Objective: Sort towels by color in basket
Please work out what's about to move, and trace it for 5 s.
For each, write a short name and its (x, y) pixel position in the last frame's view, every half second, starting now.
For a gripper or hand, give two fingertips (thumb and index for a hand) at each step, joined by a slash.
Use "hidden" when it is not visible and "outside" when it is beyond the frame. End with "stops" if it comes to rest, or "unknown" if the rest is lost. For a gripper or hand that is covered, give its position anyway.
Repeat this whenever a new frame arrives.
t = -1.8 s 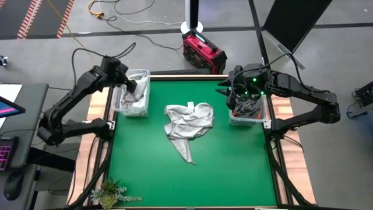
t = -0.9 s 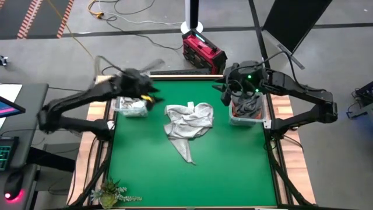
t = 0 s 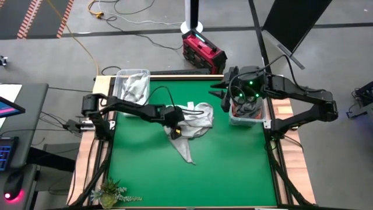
light gray towel: (188, 125) (190, 123) (169, 81) (140, 83) (132, 89) (133, 91) stops
robot's left gripper: (179, 123)/(181, 129) (182, 121)/(182, 121) (157, 76)/(158, 76) (122, 66)/(123, 66) (135, 81)/(136, 81) (136, 82)/(136, 82) (147, 85)/(147, 85) (145, 80)/(145, 79) (143, 96)/(143, 95) (139, 97)/(139, 96) (141, 94)/(142, 90)

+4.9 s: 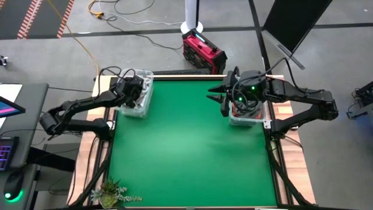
robot's left gripper: (141, 94)/(142, 92) (138, 87)/(141, 82) (133, 79)/(135, 74) (133, 76)/(139, 72) (132, 74)/(137, 68) (131, 74)/(135, 70) (132, 73)/(134, 71) (135, 73)/(135, 73) (132, 70)/(132, 70) (143, 81)/(143, 81) (143, 89)/(143, 89)
robot's right gripper: (206, 96)/(208, 91) (206, 96)/(208, 90) (207, 94)/(208, 89) (207, 94)/(209, 88) (180, 92)/(182, 87) (153, 100)/(155, 92) (137, 101)/(140, 93) (135, 101)/(137, 92) (137, 105)/(139, 96) (154, 97)/(156, 89) (168, 92)/(170, 82)

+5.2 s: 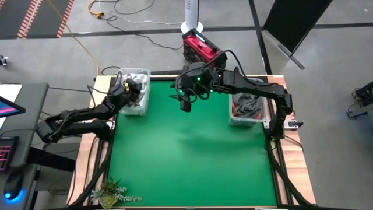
robot's left gripper: (142, 84)/(142, 84) (140, 69)/(140, 69) (144, 87)/(144, 87) (136, 73)/(136, 73) (143, 83)/(143, 83) (132, 73)/(132, 73) (142, 89)/(142, 89) (152, 100)/(152, 100) (142, 102)/(142, 102) (145, 109)/(145, 109) (145, 109)/(145, 109)
robot's right gripper: (170, 96)/(171, 86) (173, 94)/(175, 84) (172, 98)/(174, 89) (173, 97)/(176, 87) (173, 100)/(175, 90) (187, 91)/(190, 82) (209, 89)/(213, 82) (223, 95)/(226, 91) (238, 96)/(239, 95) (241, 101)/(241, 101) (242, 99)/(242, 99)

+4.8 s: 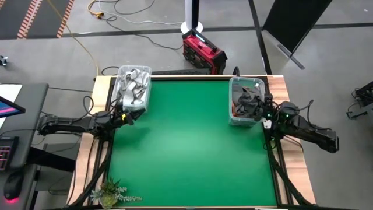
human hand: outside outside outside outside outside outside outside outside (0, 208)/(3, 197) (0, 193)/(7, 180) (0, 191)/(4, 177)
robot's right gripper: (240, 102)/(240, 102) (241, 100)/(241, 99) (236, 112)/(237, 111) stops

